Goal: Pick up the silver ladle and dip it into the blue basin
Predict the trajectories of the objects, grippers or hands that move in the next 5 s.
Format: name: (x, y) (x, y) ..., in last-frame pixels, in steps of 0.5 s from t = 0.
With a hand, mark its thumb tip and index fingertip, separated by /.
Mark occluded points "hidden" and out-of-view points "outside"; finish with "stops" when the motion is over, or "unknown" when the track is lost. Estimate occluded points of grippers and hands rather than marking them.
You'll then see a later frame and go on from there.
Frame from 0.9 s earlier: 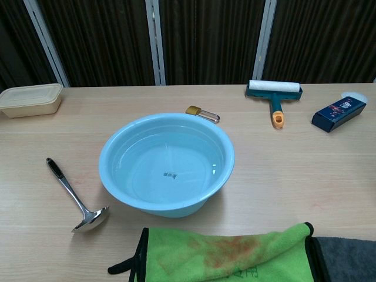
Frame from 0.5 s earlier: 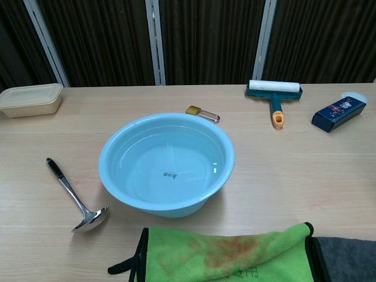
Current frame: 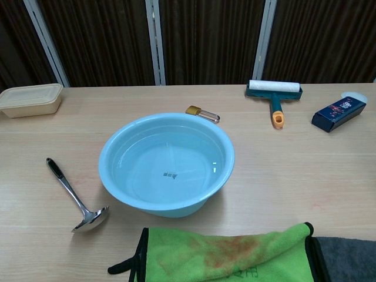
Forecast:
silver ladle with black handle: (79, 201) (79, 201) (79, 201) (79, 201) (79, 201) (79, 202) (77, 204) (76, 205) (57, 202) (47, 198) (54, 202)
five-fingered robot hand: outside (4, 161)/(20, 143) (28, 179)/(37, 166) (38, 185)/(48, 173) (51, 190)/(60, 178) (61, 194)/(71, 182) (61, 194)/(67, 186) (55, 196)/(59, 191) (22, 184)/(25, 179) (0, 172)/(4, 167) (0, 166)/(2, 160)

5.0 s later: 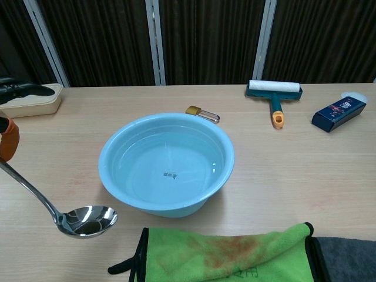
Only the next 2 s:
silver ladle with black handle: (54, 202) (76, 147) (99, 144) (116, 147) (120, 152)
five-fingered robot hand: (0, 166)/(2, 160) (25, 113)/(31, 109) (62, 115)/(67, 112) (87, 122)/(92, 119) (93, 128)/(97, 125)

